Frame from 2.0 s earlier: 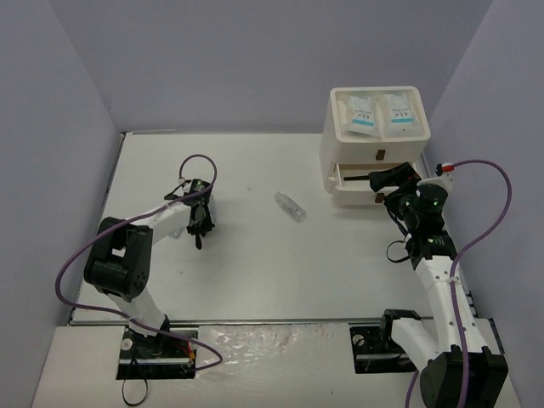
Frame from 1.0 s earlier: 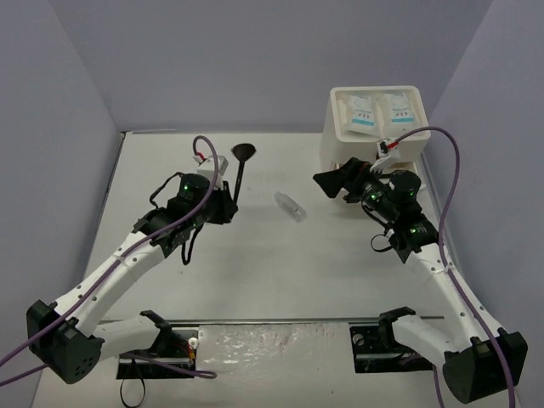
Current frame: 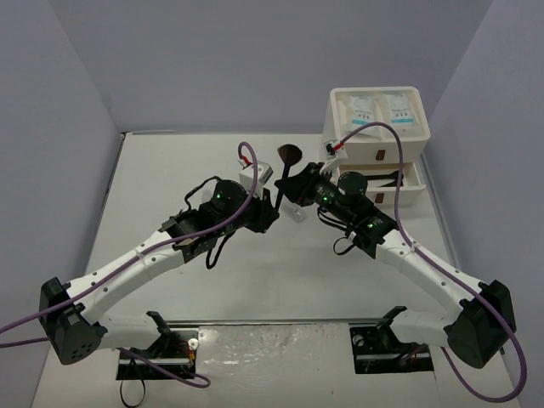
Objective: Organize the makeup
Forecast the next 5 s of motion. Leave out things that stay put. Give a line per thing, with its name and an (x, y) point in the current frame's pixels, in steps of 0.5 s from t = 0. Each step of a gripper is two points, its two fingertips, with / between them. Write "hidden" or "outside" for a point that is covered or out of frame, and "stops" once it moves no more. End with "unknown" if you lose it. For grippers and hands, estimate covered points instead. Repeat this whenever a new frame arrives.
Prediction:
large black powder brush: (286, 173) (324, 178) (389, 173) (381, 171) (378, 174) (377, 175) (377, 175) (377, 173) (377, 169) hidden hidden
white drawer with brown tab: (377, 184) (377, 184) (377, 184) (377, 184) (377, 184) (377, 184) (377, 184) (377, 183) (376, 179) (374, 174) (373, 172)
robot's left gripper: (276, 212)/(278, 214) (243, 205)/(274, 215) (157, 201)/(193, 196) (154, 214)/(188, 209) stops
robot's right gripper: (277, 181)/(281, 180) (329, 176)/(333, 178) (385, 170)/(387, 174) (377, 157)/(384, 173) (377, 166)/(399, 180) (369, 198)/(387, 202) (375, 198)/(384, 200) (378, 196)/(380, 196) (377, 189)/(379, 190) (372, 182)/(378, 182) (365, 176)/(380, 177)

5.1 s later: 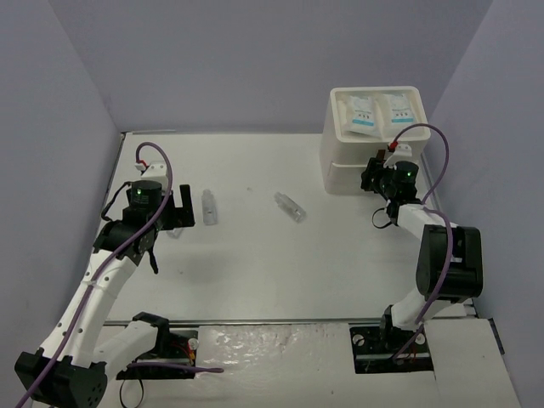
robot's right gripper: (363, 175)/(381, 176) (361, 171)/(383, 173) (370, 173)/(394, 181) (373, 193)/(385, 204) (373, 184)/(385, 191) (364, 185)/(375, 190) (363, 183)/(371, 188) (365, 184)/(368, 186) (368, 188)/(369, 188) (372, 196)/(373, 196) (374, 207)/(376, 208)

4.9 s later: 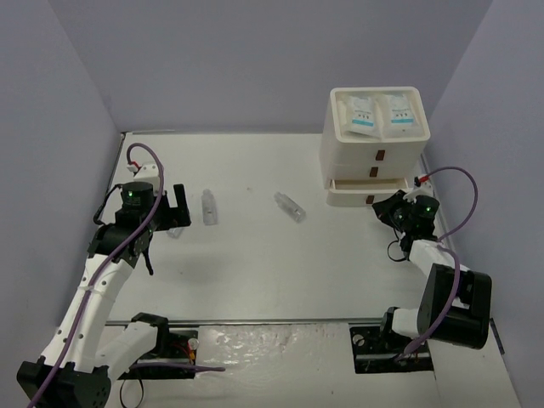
robot's right gripper: (374, 204)/(375, 205) (372, 193)/(385, 196) (376, 183)/(393, 191) (372, 194)/(387, 199) (364, 201)/(379, 203) (362, 200)/(373, 200) (369, 199)/(371, 200) (371, 211)/(373, 211) (366, 211)/(384, 214) (302, 187)/(327, 175) (277, 216)/(297, 202)

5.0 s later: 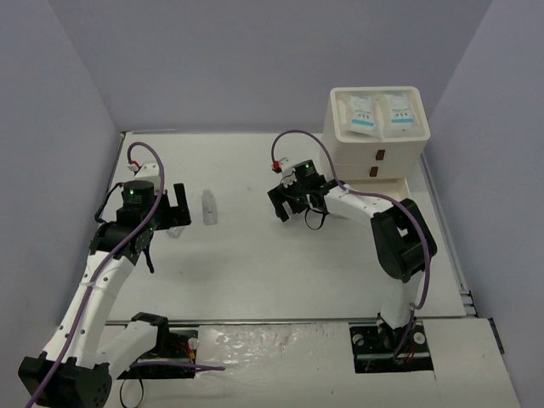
small clear plastic bottle: (291, 207) (286, 208) (293, 212) (351, 180) (366, 186) (367, 190) (364, 190) (364, 190) (364, 190) hidden hidden
small clear plastic bottle: (209, 208) (209, 208) (209, 208) (209, 208) (209, 208) (209, 208) (209, 208) (209, 208) (215, 209) (234, 211) (277, 201)
robot's left gripper: (154, 214)/(187, 210) (154, 214)/(187, 210) (154, 214)/(187, 210) (154, 214)/(187, 210) (154, 215)/(187, 210) (155, 216)/(188, 212) (172, 218)/(202, 212) (196, 207)/(223, 201) (207, 215)/(223, 211) (225, 220)/(236, 219) (277, 211)/(286, 213)
robot's right gripper: (278, 215)/(298, 200) (283, 210)/(291, 204) (286, 212)/(296, 208) (343, 180)/(352, 185) (371, 179)/(376, 189) (366, 171)/(378, 193) (361, 163)/(385, 182) (354, 175)/(381, 187) (347, 183)/(374, 191) (330, 184)/(353, 186) (290, 199)/(309, 195)

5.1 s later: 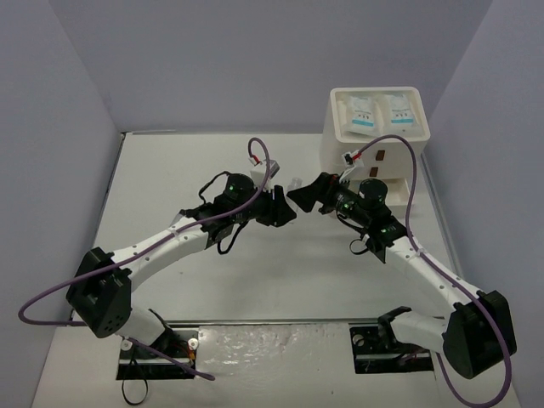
small clear plastic bottle: (289, 198) (293, 196) (330, 195) (364, 194) (371, 195) (364, 196) (364, 196) hidden hidden hidden hidden
clear bottle with black cap: (178, 224) (178, 224) (178, 224) (178, 224) (178, 224) (178, 224) (178, 224) (206, 218) (236, 212) (280, 211) (289, 211)
robot's left gripper: (287, 211)/(295, 214) (291, 209)/(300, 213) (277, 209)/(299, 216) (183, 204)/(215, 200) (158, 216)/(192, 212) (162, 222)/(195, 220) (164, 221)/(191, 219) (174, 228)/(188, 227) (211, 223)/(220, 223) (281, 213)/(288, 216) (294, 211)/(300, 215)
robot's right gripper: (288, 193)/(306, 190) (286, 193)/(297, 193) (299, 195)/(308, 196) (366, 186)/(372, 196) (376, 182)/(380, 194) (370, 168)/(382, 194) (358, 172)/(379, 188) (348, 185)/(368, 197) (321, 193)/(341, 196) (286, 202)/(302, 198) (285, 193)/(298, 192)

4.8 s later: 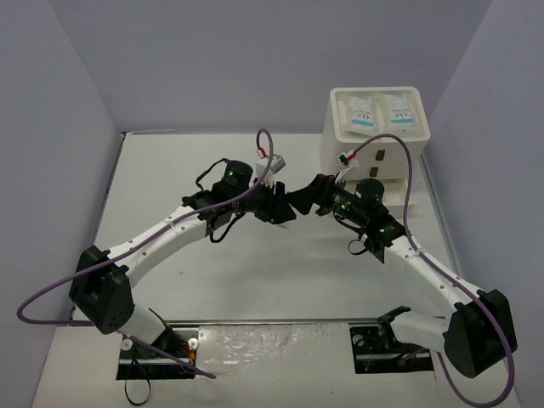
white drawer with brown tab: (371, 200) (371, 200) (371, 200) (371, 200) (371, 200) (371, 200) (371, 200) (370, 199) (370, 197) (368, 192) (367, 188)
clear bottle with black cap: (286, 210) (292, 212) (332, 201) (364, 194) (360, 191) (363, 190) (364, 189) (364, 188) (364, 186) (362, 184) hidden
robot's left gripper: (289, 212)/(295, 216) (294, 213)/(301, 216) (273, 208)/(295, 216) (172, 191)/(207, 191) (160, 210)/(195, 210) stops
robot's right gripper: (285, 196)/(302, 193) (285, 194)/(291, 193) (314, 189)/(320, 191) (378, 185)/(382, 192) (382, 164)/(390, 187) (368, 187)/(391, 200) (364, 210)/(383, 216) (369, 214)/(374, 215) (370, 210)/(372, 210) (368, 201)/(370, 201) (365, 183)/(372, 185)

